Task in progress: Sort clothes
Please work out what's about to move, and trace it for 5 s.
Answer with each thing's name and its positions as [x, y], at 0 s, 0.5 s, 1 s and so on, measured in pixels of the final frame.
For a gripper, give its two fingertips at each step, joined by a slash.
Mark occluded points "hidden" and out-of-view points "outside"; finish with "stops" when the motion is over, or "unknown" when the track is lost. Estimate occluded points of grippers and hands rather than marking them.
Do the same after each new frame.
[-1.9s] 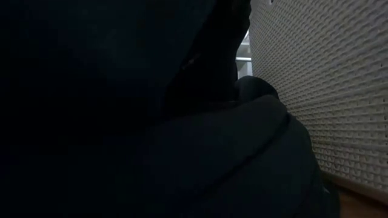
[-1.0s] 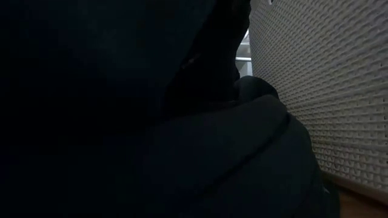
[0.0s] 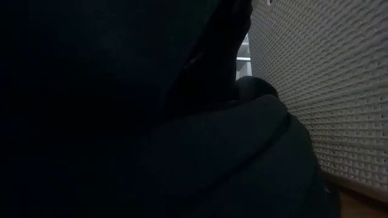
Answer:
dark green hoodie with striped sleeves: [158, 121] [159, 121] [159, 121] [159, 119] [153, 101] [144, 74] [139, 47] [175, 25] [223, 17] hidden [235, 17]

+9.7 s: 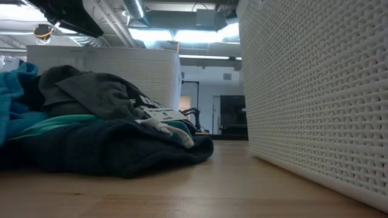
gray underwear with white tag: [109, 99] [109, 99] [109, 99] [109, 99] [109, 99] [109, 99] [109, 99] [108, 99] [115, 88] [152, 51] hidden
left gripper: [98, 37]/[103, 33] [98, 37]/[103, 33] [98, 37]/[103, 33] [97, 38]/[102, 35] [89, 46]/[93, 43] [83, 53]/[86, 50] stops
right gripper: outside outside outside outside outside [136, 60]/[127, 51] [130, 70]/[123, 62] [120, 88]/[115, 83] [129, 67]/[126, 64] outside outside

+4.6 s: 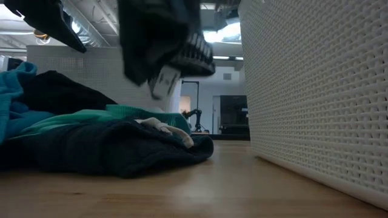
right gripper: outside outside outside outside outside outside outside outside [118, 42]/[106, 30] [106, 54]/[93, 44] [91, 53]/[77, 43]

